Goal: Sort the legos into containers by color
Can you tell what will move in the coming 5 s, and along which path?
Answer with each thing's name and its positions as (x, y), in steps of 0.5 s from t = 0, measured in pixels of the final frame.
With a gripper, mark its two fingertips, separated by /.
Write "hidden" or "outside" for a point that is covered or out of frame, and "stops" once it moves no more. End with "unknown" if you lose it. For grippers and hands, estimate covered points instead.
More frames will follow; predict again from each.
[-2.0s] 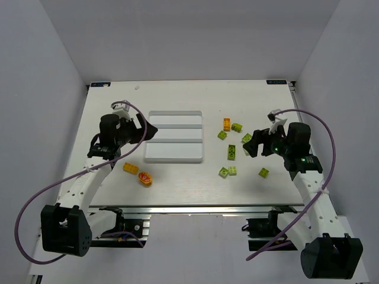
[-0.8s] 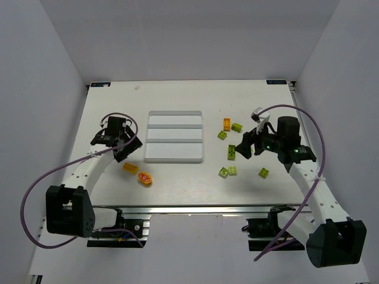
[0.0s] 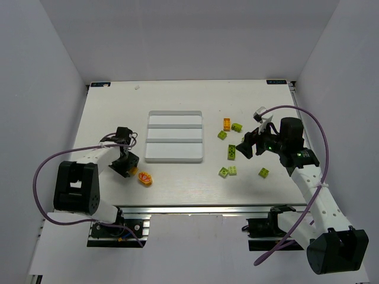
yellow-orange long brick: (130, 169) (127, 155) (151, 150) (161, 150) (162, 151) (162, 151) (162, 151) (162, 151) (162, 151) (166, 151) (166, 151)
orange oval brick with red pattern: (145, 178) (145, 178) (145, 178) (145, 178) (145, 178) (145, 178) (145, 178) (145, 178) (151, 151) (153, 151) (154, 150)
robot's left gripper: (128, 175)/(134, 167) (126, 158)/(131, 152) (151, 153)/(156, 149) (156, 153)/(164, 146) (155, 140)/(158, 137) (137, 178)/(149, 166) (138, 185)/(150, 173) (141, 181)/(149, 174) (147, 149)/(155, 143) (148, 151)/(161, 142) (144, 136)/(160, 133)
robot's right gripper: (236, 146)/(248, 137) (239, 145)/(244, 141) (241, 145)/(243, 143) (238, 148)/(246, 142) (237, 149)/(244, 142) (232, 150)/(241, 144) (232, 149)/(242, 142) (233, 148)/(243, 142) (233, 148)/(243, 141) (230, 146)/(243, 137) (220, 113)/(233, 109)

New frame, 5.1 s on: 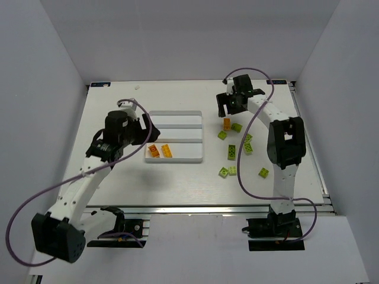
orange rectangular brick: (227, 124) (227, 124) (226, 124) (208, 121) (184, 143) stops
robot's right gripper: (220, 116)/(234, 112) (221, 123)/(231, 121) (223, 126)/(228, 125) (203, 124)/(207, 119) (182, 148)/(184, 142) (193, 139)/(195, 134) (229, 138)/(241, 128) (231, 131)/(238, 119) (236, 132)/(240, 123) (231, 131)/(233, 128) (190, 120)/(192, 116)

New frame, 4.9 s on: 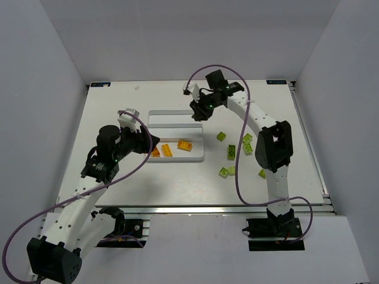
long green brick: (232, 152) (232, 152) (232, 152) (232, 152) (230, 152) hidden hidden (176, 132) stops
robot's left gripper: (147, 135)/(159, 138) (159, 138)/(170, 143) (198, 146)/(201, 147) (221, 148)/(234, 152) (224, 149)/(235, 153) (224, 149)/(230, 152) (187, 123)/(193, 126) (174, 129)/(180, 131) (169, 125)/(183, 130) (151, 126)/(166, 128) (146, 132)/(162, 135)
robot's right gripper: (196, 119)/(197, 116) (188, 129)/(192, 120) (229, 117)/(229, 117) (254, 133)/(266, 134) (259, 131)/(271, 131) (260, 130)/(270, 131) (258, 135)/(260, 134) (254, 138)/(259, 135) (239, 144)/(247, 136) (220, 135)/(229, 125) (216, 138)/(223, 129)

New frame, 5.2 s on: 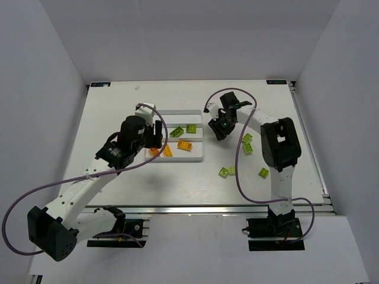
small green square brick: (264, 173) (264, 173) (264, 173) hidden (264, 173) (264, 173) (263, 173) (249, 161) (200, 125) (196, 126) (192, 127)
robot's left gripper: (146, 132)/(162, 135) (146, 132)/(161, 135) (145, 132)/(160, 135) (145, 131)/(160, 134) (153, 133)/(155, 133) (151, 132)/(163, 135) (151, 132)/(164, 135) (152, 131)/(164, 135) (151, 131)/(164, 135) (164, 135)/(177, 143) (198, 155)/(199, 156)
robot's right gripper: (218, 139)/(223, 134) (219, 140)/(223, 136) (184, 119)/(187, 114) (186, 133)/(193, 124) (219, 125)/(222, 123) (253, 173)/(266, 161) (260, 175)/(269, 167) (249, 162)/(253, 158) (192, 124)/(195, 120) (185, 127)/(192, 120) (217, 121)/(217, 121)

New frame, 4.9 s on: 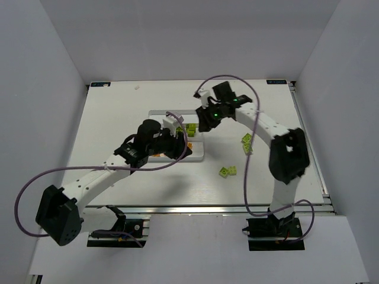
pale lime square brick: (223, 172) (223, 172) hidden hidden hidden hidden hidden (166, 116) (165, 119) hidden (165, 119)
robot's left gripper: (186, 148)/(192, 151) (213, 169)/(224, 175) (218, 171)/(229, 180) (222, 170)/(227, 174) (213, 151)/(219, 155) (175, 117)/(182, 118) (167, 111)/(173, 112) (161, 114)/(170, 114) (163, 119)/(169, 119) (155, 125)/(168, 125) (153, 129)/(166, 131)
robot's right gripper: (200, 130)/(204, 126) (235, 138)/(248, 133) (244, 138)/(255, 133) (247, 137)/(258, 133) (252, 138)/(256, 136) (253, 138)/(254, 138) (251, 139)/(254, 138) (248, 142)/(253, 139) (238, 152)/(246, 146) (230, 167)/(239, 159) (229, 174)/(237, 166)

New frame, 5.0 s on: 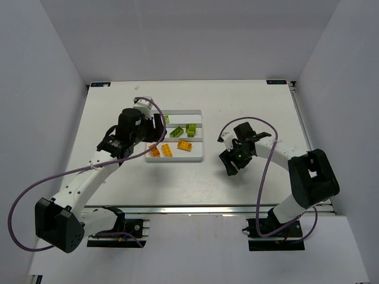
pale lime brick: hidden hidden (247, 138) hidden hidden hidden hidden (247, 139) (245, 137) (222, 125) (189, 109)
robot's left gripper: (153, 129)/(166, 131) (150, 128)/(163, 129) (145, 125)/(159, 126) (142, 123)/(157, 125) (143, 124)/(158, 126) (150, 125)/(163, 128) stops
robot's right gripper: (229, 174)/(237, 166) (230, 174)/(235, 168) (207, 133)/(212, 126) (183, 114)/(188, 109) (180, 116)/(189, 109) (222, 116)/(235, 110) (237, 140)/(250, 133) (242, 142)/(253, 134) (248, 139)/(253, 136) (209, 119)/(212, 116) (184, 112)/(187, 110)

